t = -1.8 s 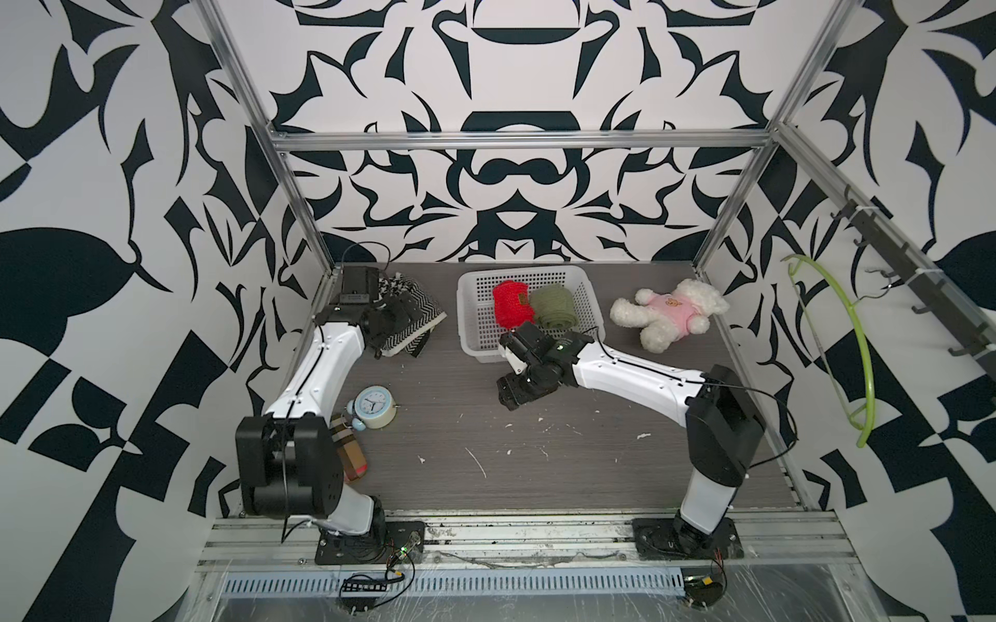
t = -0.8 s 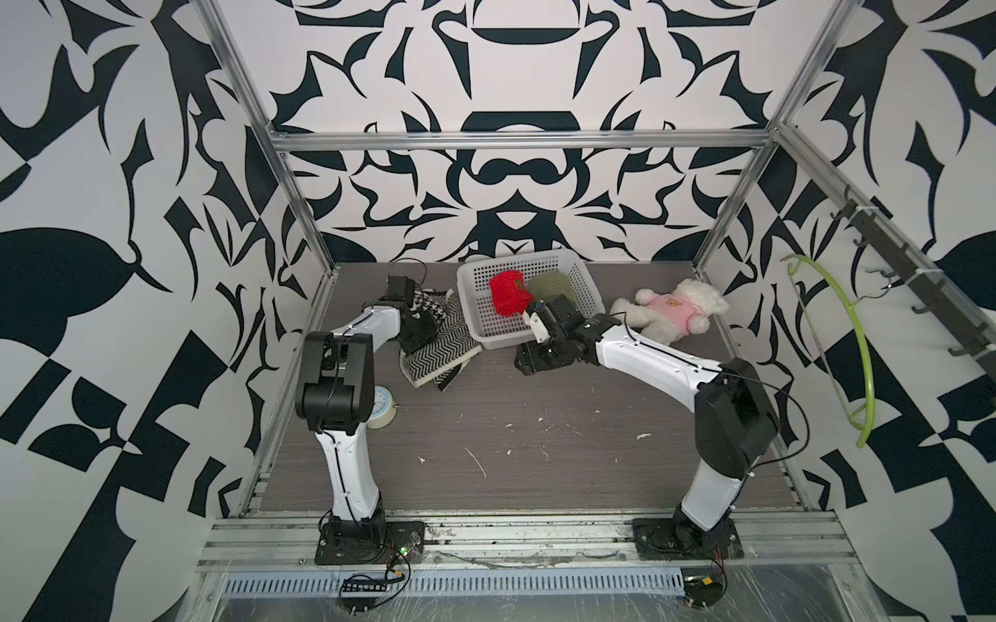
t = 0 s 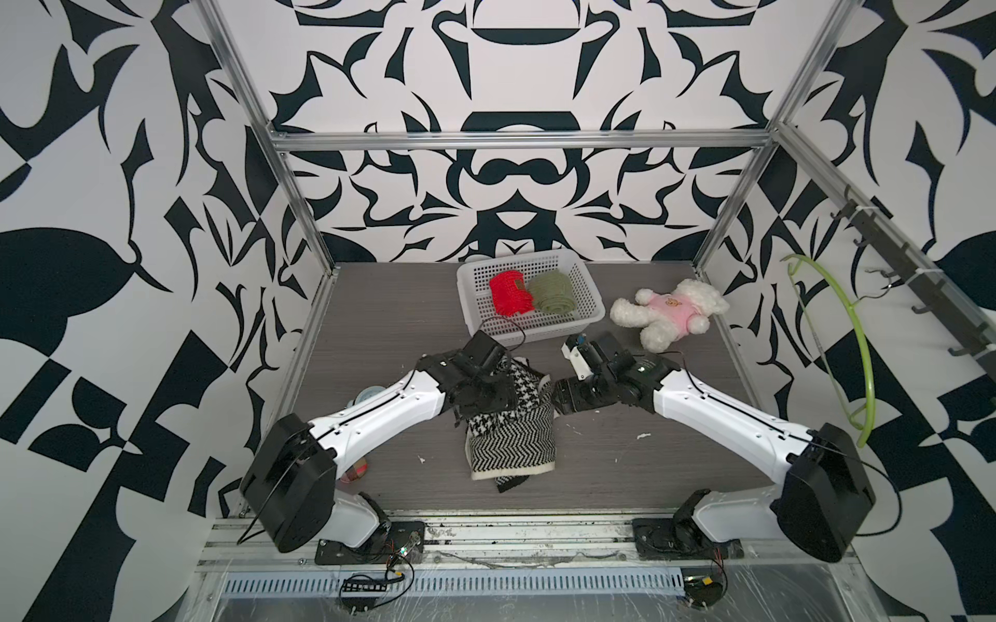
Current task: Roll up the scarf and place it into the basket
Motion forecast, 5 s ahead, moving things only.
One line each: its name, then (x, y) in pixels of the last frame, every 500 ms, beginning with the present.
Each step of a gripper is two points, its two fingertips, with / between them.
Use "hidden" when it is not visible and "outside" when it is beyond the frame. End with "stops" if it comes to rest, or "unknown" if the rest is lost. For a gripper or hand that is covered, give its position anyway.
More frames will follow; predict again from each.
black and white patterned scarf: (509, 423) (509, 420) (494, 425) (477, 431) (464, 434) (463, 427) (461, 429) (455, 426) (455, 424) (463, 412) (479, 386)
robot's left gripper: (490, 404)/(515, 400) (429, 406)/(466, 392) (425, 405)/(463, 392) (369, 387)/(405, 365) (388, 387)/(421, 367) (396, 393)/(430, 373) (384, 371)/(419, 352) (342, 372)/(381, 347) (379, 380)/(410, 354) (407, 384)/(439, 362) (408, 376)/(438, 354)
robot's right gripper: (554, 402)/(578, 398) (543, 417)/(567, 415) (519, 412)/(519, 412) (467, 387)/(467, 387) (473, 397)/(493, 387) (513, 408)/(532, 405) (467, 399)/(467, 399) (410, 376)/(428, 371) (481, 427)/(501, 417) (531, 436)/(532, 436) (516, 337)/(516, 337)

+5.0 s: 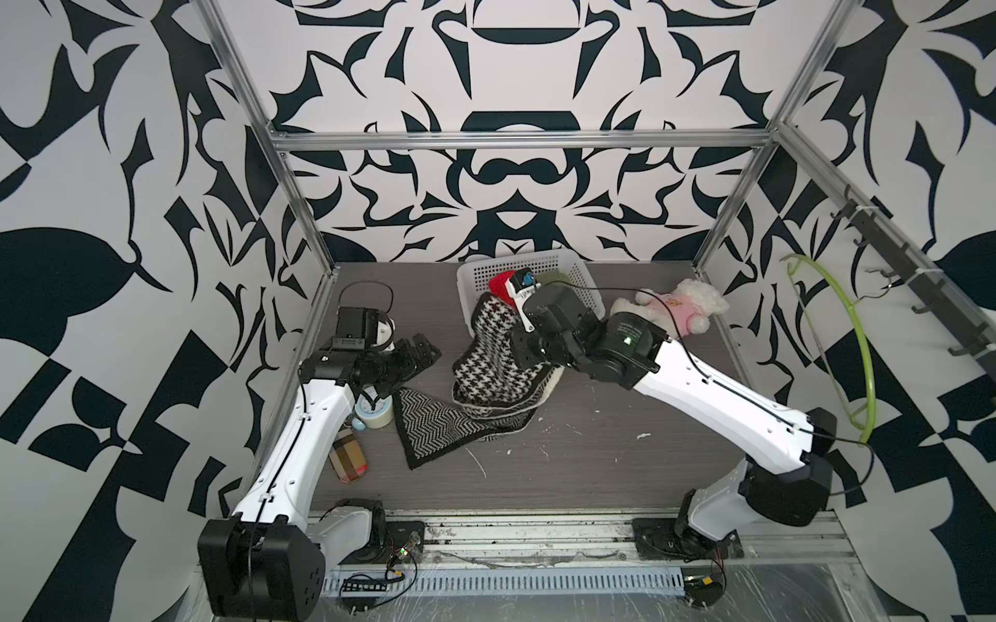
black and white patterned scarf: (479, 386) (478, 368) (476, 359) (514, 390) (553, 421) (560, 428) (560, 428) (558, 429) (561, 434) stops
robot's left gripper: (408, 376)/(438, 354) (387, 370)/(417, 346) (384, 366)/(412, 340) (389, 368)/(416, 342) (434, 373)/(465, 357) (441, 386)/(474, 372) (440, 387)/(474, 374) (424, 405)/(460, 391) (444, 441)/(472, 415) (464, 440)/(486, 410) (491, 439)/(495, 433)
robot's right gripper: (516, 337)/(516, 337) (494, 287)/(494, 287) (483, 289)/(483, 289) (701, 301)/(730, 305) (645, 368)/(685, 368) (568, 438)/(601, 425) (559, 462)/(585, 448) (566, 407)/(567, 407) (565, 395)/(566, 395) (568, 400)/(568, 400) (573, 401)/(573, 401)

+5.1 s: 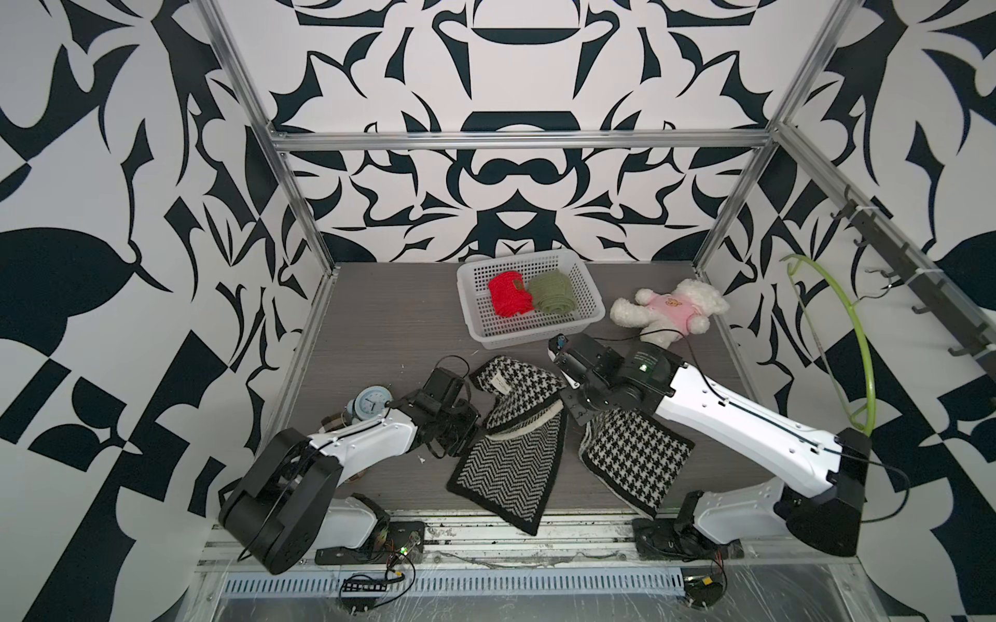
black and white patterned scarf: (563, 439) (554, 426) (548, 432) (543, 419) (542, 406) (542, 406) (547, 404) (564, 405) (589, 416) (599, 420) (599, 420)
robot's left gripper: (485, 432)/(485, 432) (448, 373)/(448, 373) (397, 444)/(421, 416) (449, 410)/(474, 390) (456, 419)/(482, 401) (425, 406)/(450, 383) (443, 411)/(470, 392) (444, 410)/(472, 394) (440, 405)/(471, 385) (389, 388)/(418, 361) (396, 395)/(423, 368)
robot's right gripper: (575, 401)/(575, 401) (569, 416)/(569, 416) (572, 425)/(591, 416) (603, 441)/(625, 440) (619, 389)/(641, 389) (586, 403)/(605, 404) (617, 394)/(631, 406) (656, 412)/(669, 423) (568, 383)/(587, 382) (498, 436)/(512, 429) (516, 439)/(524, 436)

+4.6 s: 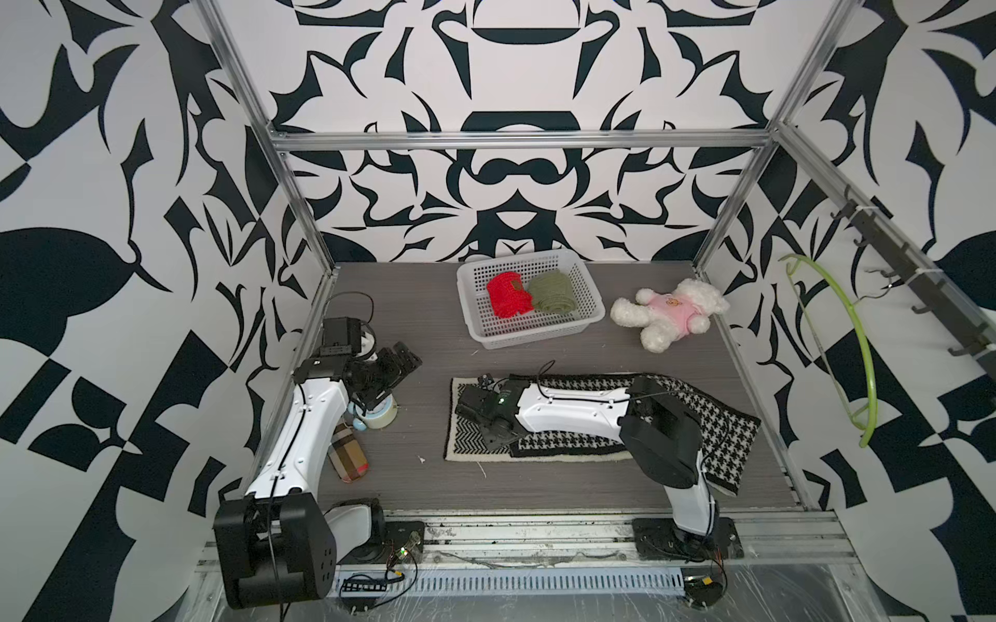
black and white patterned scarf: (599, 420) (599, 420) (591, 422) (555, 433) (533, 435) (557, 432) (630, 430) (626, 427) (622, 425) (595, 427) (583, 427)
robot's left gripper: (391, 389)/(419, 362) (397, 395)/(423, 368) (397, 395)/(424, 368) (394, 386)/(421, 359) (390, 388)/(417, 360) (392, 388)/(419, 360) (394, 391)/(420, 363) (394, 391)/(420, 363) (394, 391)/(420, 363) (394, 391)/(421, 364) (412, 397)/(440, 372)
robot's right gripper: (500, 435)/(514, 429) (522, 439)/(522, 439) (526, 425)/(526, 425) (480, 379)/(480, 379) (472, 399)/(472, 399) (553, 433)/(553, 433) (603, 383)/(603, 383) (585, 333)/(585, 333) (538, 354)/(538, 354) (487, 379)/(487, 379) (508, 408)/(528, 401)

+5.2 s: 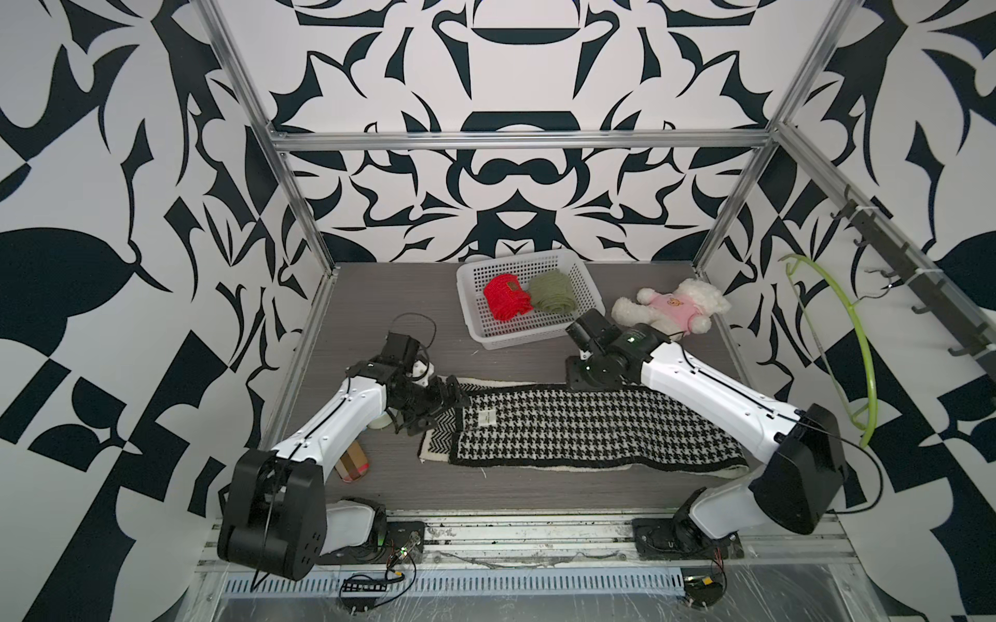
black and white patterned scarf: (582, 426) (582, 426) (569, 422) (546, 416) (532, 409) (532, 417) (532, 417) (563, 409) stops
light blue alarm clock: (374, 407) (374, 407) (374, 407) (374, 407) (374, 407) (374, 407) (374, 407) (374, 407) (374, 407) (352, 415) (335, 421)
brown plaid case: (347, 451) (347, 451) (347, 451) (347, 451) (347, 451) (347, 451) (347, 451) (347, 451) (347, 451) (337, 456) (328, 460)
robot's left gripper: (437, 421)/(467, 401) (459, 434)/(474, 423) (468, 389)/(468, 389) (464, 348)/(464, 348) (441, 327)/(441, 327) (430, 351)/(430, 351) (430, 345)/(430, 345) (438, 366)/(438, 366) (440, 378)/(440, 378) (393, 407)/(422, 381) (417, 394)/(443, 372)
robot's right gripper: (566, 385)/(586, 385) (606, 388)/(627, 390) (659, 410)/(681, 418) (681, 405)/(704, 415) (678, 410)/(700, 420) (663, 416)/(682, 425) (636, 422)/(653, 431) (660, 413)/(678, 422) (668, 409)/(687, 416) (666, 408)/(684, 414) (643, 401)/(658, 405)

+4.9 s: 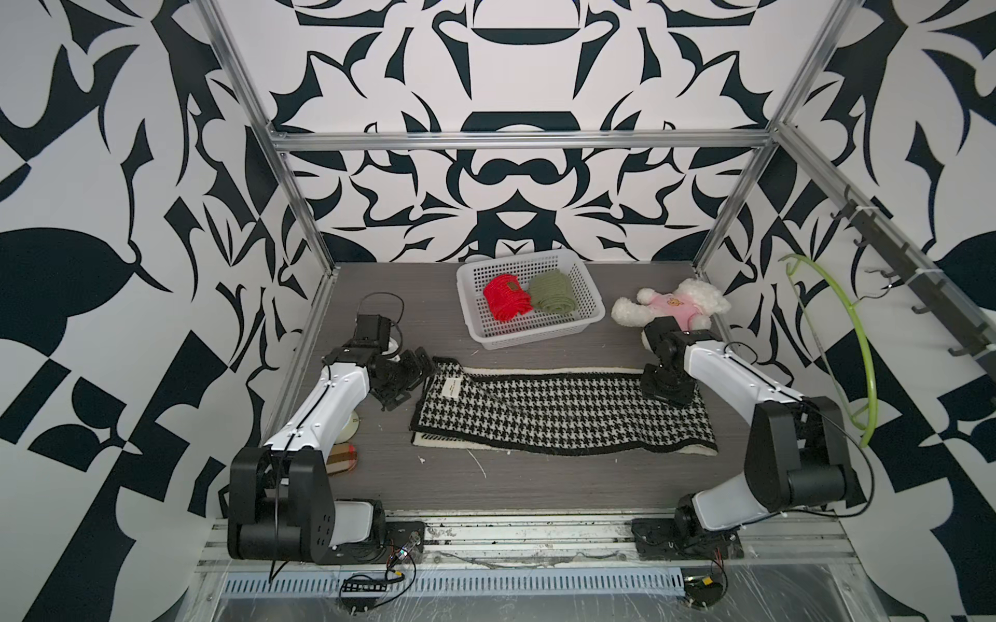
black and white patterned scarf: (563, 409) (563, 409) (572, 409) (582, 409) (592, 409) (589, 411) (572, 418) stops
robot's left gripper: (410, 394)/(436, 370) (420, 421)/(445, 396) (424, 435)/(447, 409) (423, 387)/(449, 360) (350, 371)/(373, 336) (355, 372)/(377, 337) (362, 380)/(383, 346) (431, 405)/(454, 378) (430, 438)/(454, 408) (428, 427)/(453, 398) (431, 406)/(456, 379)
robot's right gripper: (650, 401)/(666, 406) (544, 398)/(555, 397) (562, 398)/(575, 398) (515, 386)/(529, 382) (464, 432)/(477, 424) (467, 427)/(467, 427) (468, 433)/(476, 427) (516, 413)/(524, 410) (546, 395)/(554, 393) (592, 367)/(609, 368) (706, 413)/(729, 430)

